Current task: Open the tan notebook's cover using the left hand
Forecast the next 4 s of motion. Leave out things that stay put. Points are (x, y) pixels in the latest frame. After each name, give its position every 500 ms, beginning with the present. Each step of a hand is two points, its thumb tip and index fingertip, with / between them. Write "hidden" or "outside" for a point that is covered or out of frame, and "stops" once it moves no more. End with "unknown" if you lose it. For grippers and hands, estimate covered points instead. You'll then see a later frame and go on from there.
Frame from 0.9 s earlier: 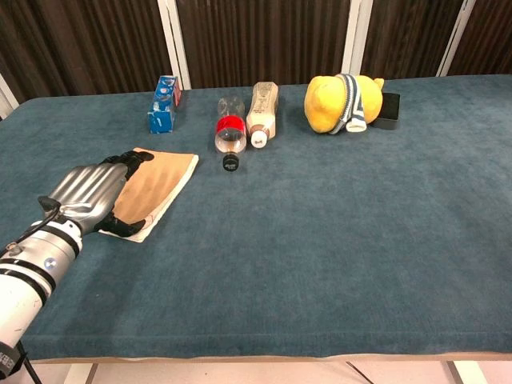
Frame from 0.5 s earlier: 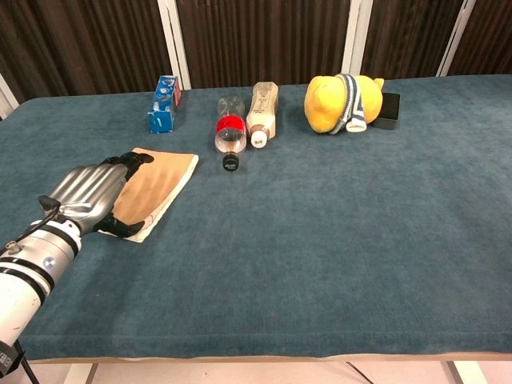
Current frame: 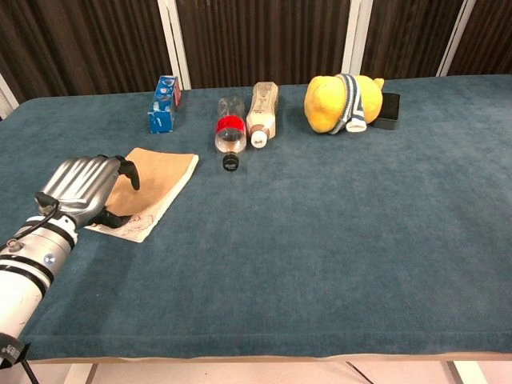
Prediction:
tan spiral notebook: (138, 193) (135, 192) (126, 184) (110, 162) (106, 166) (107, 171) (102, 176) stops
left five-fingered robot hand: (130, 217)/(137, 188) (118, 200)/(114, 188) (100, 165)/(91, 159) (63, 147)/(50, 139) (52, 162)/(42, 146) (57, 166)/(47, 141) (34, 146)/(29, 83) outside outside

